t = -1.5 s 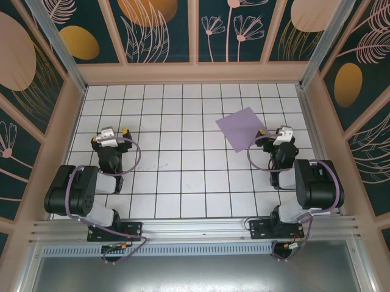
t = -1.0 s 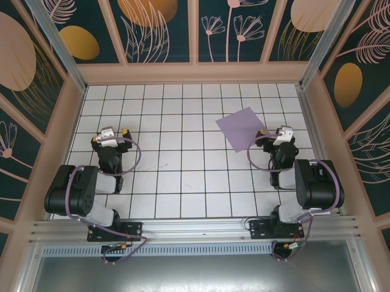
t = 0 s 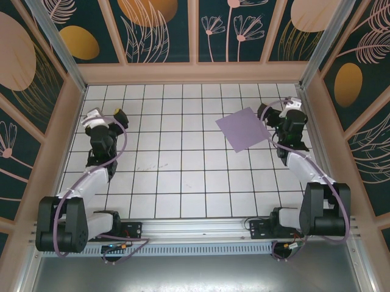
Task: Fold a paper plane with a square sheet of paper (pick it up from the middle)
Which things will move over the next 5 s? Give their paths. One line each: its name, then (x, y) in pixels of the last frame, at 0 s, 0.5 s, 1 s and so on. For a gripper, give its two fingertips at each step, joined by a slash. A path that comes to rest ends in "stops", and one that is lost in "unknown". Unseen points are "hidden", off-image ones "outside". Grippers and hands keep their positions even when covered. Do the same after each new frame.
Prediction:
purple square sheet of paper: (243, 129) (236, 135) (229, 140) (224, 145) (224, 145) (220, 153) (214, 158) stops
robot's left gripper: (97, 121)/(117, 111) (114, 129)/(131, 119) (119, 131)/(135, 122) (130, 135)/(143, 126) (139, 138)/(152, 129) (146, 142)/(159, 132) (148, 142)/(160, 133) stops
robot's right gripper: (265, 105)/(284, 110) (233, 124)/(246, 131) (225, 135)/(238, 142) (206, 149)/(222, 156) (221, 136)/(237, 142) (212, 151)/(228, 157) (205, 156)/(225, 153) (207, 160)/(225, 156) (211, 159)/(226, 156) (208, 156)/(227, 152) (208, 159)/(226, 156)

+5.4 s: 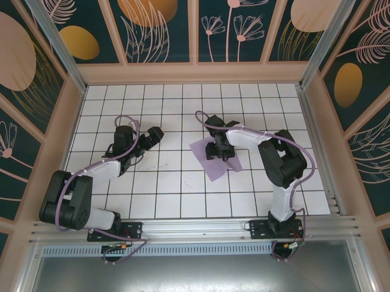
purple square sheet of paper: (217, 156) (208, 155) (203, 155) (203, 155) (210, 161) (212, 163) (205, 159) (197, 153) stops
robot's left gripper: (150, 142)/(162, 132) (155, 144)/(166, 135) (155, 144)/(165, 135) (149, 149)/(161, 138) (149, 150)/(161, 139) (151, 148)/(163, 137) (152, 147)/(164, 137) (153, 147)/(165, 137) (160, 145)/(169, 137) (174, 151)/(180, 145) (185, 152)/(188, 148)
robot's right gripper: (212, 157)/(225, 155) (210, 150)/(220, 151) (197, 145)/(214, 146) (182, 158)/(191, 157) (193, 171)/(202, 168) (200, 154)/(218, 155) (204, 160)/(219, 162) (207, 159)/(212, 160) (193, 142)/(196, 144) (197, 148)/(201, 151) (196, 148)/(200, 152)

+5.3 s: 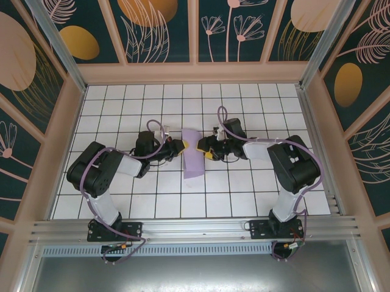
purple square sheet of paper: (193, 153) (186, 153) (185, 155) stops
robot's left gripper: (188, 145)/(188, 145) (191, 143)/(191, 143) (184, 149)/(184, 149) (180, 149)/(180, 149) (176, 149)/(181, 148) (157, 140)/(174, 133) (155, 138)/(172, 130) (156, 140)/(172, 132) (158, 141)/(173, 133) (168, 142)/(176, 138) (175, 148)/(178, 146)
robot's right gripper: (196, 148)/(202, 153) (203, 142)/(214, 148) (195, 147)/(206, 152) (189, 151)/(198, 154) (192, 153)/(198, 155) stops

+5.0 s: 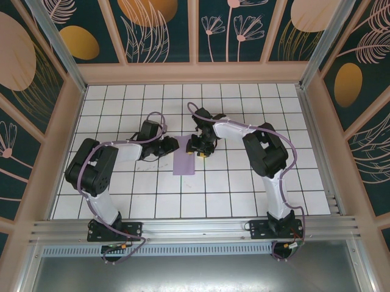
robot's right gripper: (191, 156)/(200, 158) (191, 156)/(200, 158) (190, 153)/(199, 155) (186, 139)/(192, 141) (185, 152)/(185, 152) (192, 155)/(193, 155) (188, 146)/(188, 146) (189, 150)/(189, 151) (189, 146)/(190, 146) (192, 143)/(193, 143) (188, 139)/(188, 139)

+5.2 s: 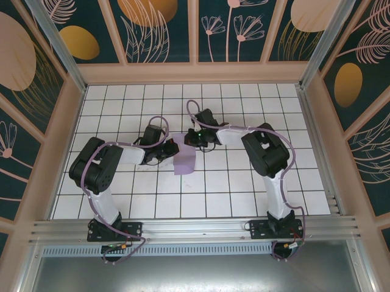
robot's right gripper: (186, 142)/(186, 142) (204, 128)/(205, 129) (187, 138)/(187, 138) (197, 133)/(197, 133) (186, 153)/(187, 153) (191, 158)/(191, 158) (195, 153)/(195, 153) (186, 159)/(186, 159) (193, 166)/(193, 166) (191, 163)/(191, 163) (193, 170)/(193, 170)

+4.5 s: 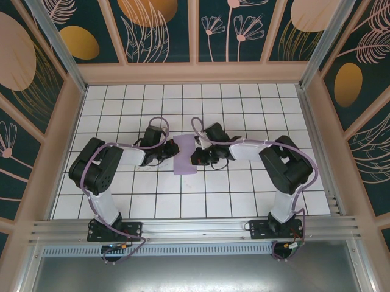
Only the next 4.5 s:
robot's left gripper: (177, 152)/(177, 152) (177, 152)/(177, 152) (177, 150)/(177, 150) (181, 144)/(183, 143) (190, 144)/(190, 144) (190, 146)/(191, 146) (190, 146)/(190, 146) (189, 146)/(190, 146) (185, 140)/(188, 139) (179, 151)/(180, 151)
robot's right gripper: (191, 163)/(192, 163) (192, 170)/(193, 170) (201, 167)/(201, 167) (196, 152)/(196, 152) (189, 154)/(190, 154) (190, 155)/(190, 156) (188, 160)/(189, 160) (189, 172)/(190, 172) (195, 154)/(195, 154) (188, 144)/(188, 144)

